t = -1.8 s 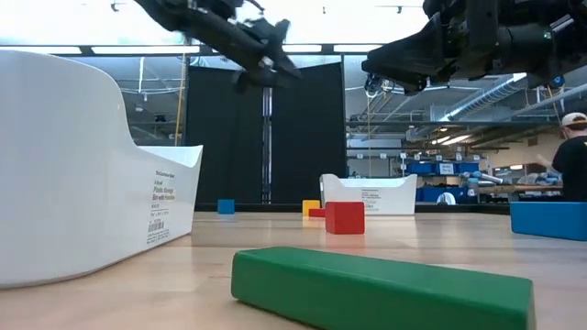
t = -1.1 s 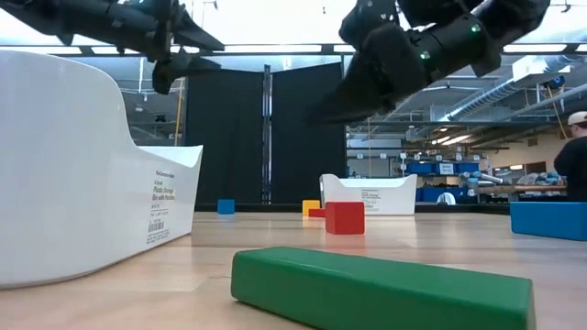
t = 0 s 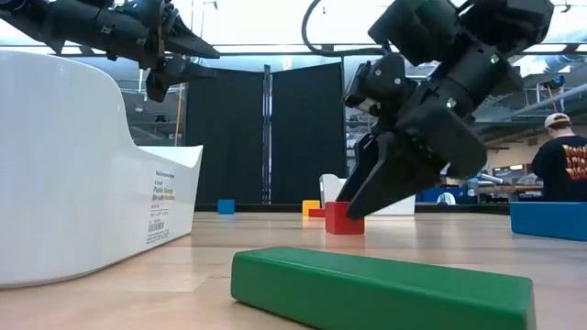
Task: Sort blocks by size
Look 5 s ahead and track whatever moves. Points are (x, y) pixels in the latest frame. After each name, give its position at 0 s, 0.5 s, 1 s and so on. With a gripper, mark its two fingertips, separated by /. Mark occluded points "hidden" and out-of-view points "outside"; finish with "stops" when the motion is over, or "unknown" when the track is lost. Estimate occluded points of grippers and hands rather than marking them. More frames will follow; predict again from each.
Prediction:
red cube: (345, 217) (344, 218) (262, 119) hidden hidden hidden hidden hidden hidden hidden hidden
robot's left gripper: (216, 78)/(220, 60) (216, 79)/(220, 61) (216, 79)/(220, 61) (216, 78)/(220, 60) (216, 79)/(220, 61) (216, 81)/(219, 63) (213, 84)/(219, 68) (210, 123)/(219, 112) (189, 117)/(191, 113) (154, 154)/(150, 153) (140, 191)/(120, 196)
robot's right gripper: (351, 218)/(339, 210) (340, 232)/(332, 226) (253, 118)/(255, 125) outside/(198, 12) (93, 46)/(118, 71) (157, 40)/(182, 65) (342, 43)/(349, 56) (367, 39)/(371, 49) stops

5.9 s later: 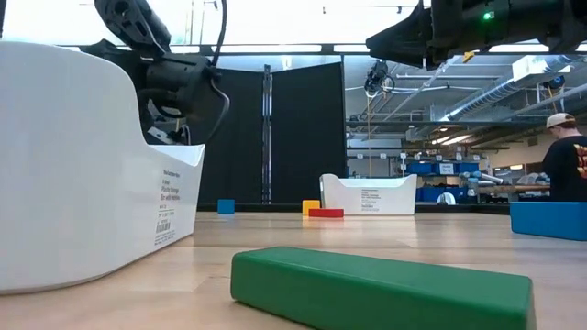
robot's left gripper: (119, 225)/(87, 234) (108, 228)/(96, 232) (126, 190)/(118, 192) (304, 107)/(309, 104) (347, 157)/(353, 154) (338, 145)/(356, 136) (285, 71)/(291, 63) (222, 64)/(226, 55) (200, 32)/(200, 19) (197, 29)/(196, 15) (197, 28)/(196, 14)
robot's right gripper: (365, 45)/(369, 54) (365, 43)/(369, 52) (365, 41)/(369, 50) (366, 15)/(367, 28) (368, 4)/(367, 18) (368, 7)/(367, 21) (358, 59)/(360, 67) (299, 119)/(305, 122) (227, 128)/(240, 132) (220, 172)/(237, 175) (237, 170)/(251, 169)

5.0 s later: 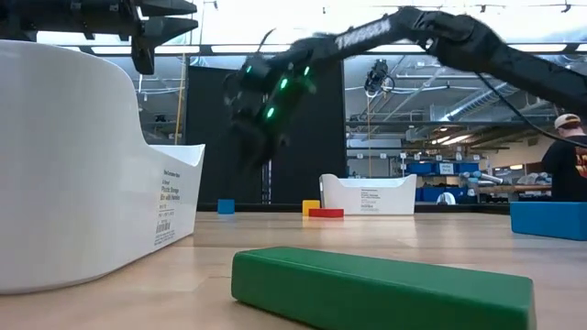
yellow cube: (311, 208) (311, 208) (311, 208) (311, 208) (311, 208) (312, 208) (268, 163) (174, 85) hidden hidden hidden
robot's left gripper: (197, 28)/(196, 14) (198, 29)/(196, 15) (198, 27)/(196, 14) (198, 26)/(196, 13) (197, 25)/(196, 12) (198, 25)/(196, 12) (197, 24)/(196, 11) (195, 10)/outside (196, 15)/outside (198, 39)/(198, 25) (215, 106)/(222, 100)
robot's right gripper: (237, 170)/(251, 169) (311, 173)/(308, 169) (296, 177)/(294, 174) (301, 192)/(301, 187) (311, 208)/(311, 202) (312, 215)/(312, 210) (281, 175)/(282, 175) (170, 90)/(169, 99) (92, 54)/(114, 86) (244, 13)/(254, 42) (355, 23)/(358, 41)

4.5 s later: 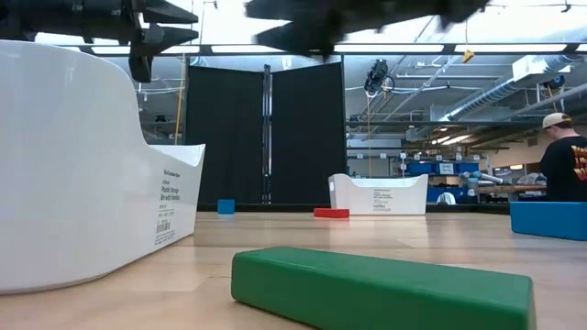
blue cube: (226, 206) (226, 206) (226, 206) (226, 206) (227, 206) (228, 206) (232, 190) (231, 113) hidden hidden hidden
robot's left gripper: (198, 39)/(198, 25) (215, 106)/(222, 100) (237, 153)/(249, 151) (224, 190)/(236, 191) (215, 202)/(225, 205) (219, 211)/(228, 213) (227, 208)/(232, 209) (237, 117)/(237, 113) (153, 99)/(143, 85) (118, 162)/(75, 140) (190, 72)/(171, 37)
robot's right gripper: (244, 13)/(254, 42) (355, 23)/(358, 41) (363, 23)/(363, 41) (362, 25)/(363, 41) (362, 27)/(363, 43) (362, 29)/(363, 44) (362, 29)/(363, 44) (362, 29)/(363, 44) (362, 28)/(363, 43) (372, 73)/(373, 87) (518, 122)/(518, 140)

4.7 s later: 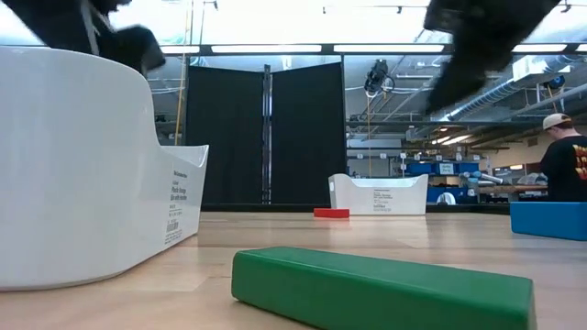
long blue block: (553, 221) (553, 221) (553, 221) (529, 209) (417, 156) (371, 139) hidden hidden hidden hidden hidden
robot's left gripper: (151, 132)/(108, 95) (202, 57)/(190, 29) (206, 55)/(201, 30) (206, 55)/(203, 30) (124, 94)/(118, 87) (13, 139)/outside outside outside outside outside (125, 116)/(112, 94)
robot's right gripper: (429, 102)/(425, 116) (552, 154)/(552, 165) (549, 223)/(558, 218) (515, 230)/(519, 229) (366, 139)/(373, 142) (357, 151)/(367, 151) (324, 137)/(342, 142) (305, 120)/(322, 126) (300, 112)/(317, 119) (283, 67)/(298, 77) (320, 135)/(333, 139)

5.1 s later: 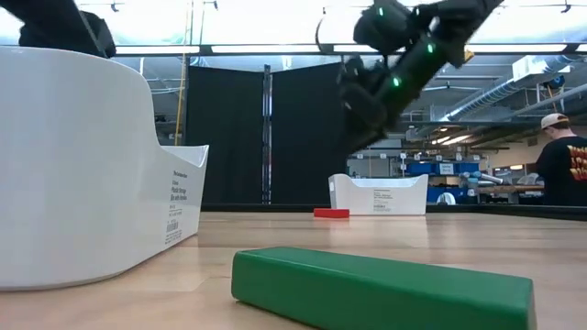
flat red block: (331, 213) (331, 213) (331, 213) (327, 213) (323, 213) (342, 157) hidden hidden hidden hidden hidden
robot's left gripper: (132, 115)/(112, 78) outside outside outside outside outside (113, 13)/outside outside outside outside outside
robot's right gripper: (331, 153)/(344, 155) (344, 178)/(358, 179) (326, 211)/(343, 207) (314, 217)/(332, 213) (321, 223)/(330, 222) (320, 141)/(326, 141) (368, 164)/(377, 162) (341, 139)/(362, 139) (332, 119)/(349, 122) (328, 113)/(345, 116) (327, 112)/(344, 116)

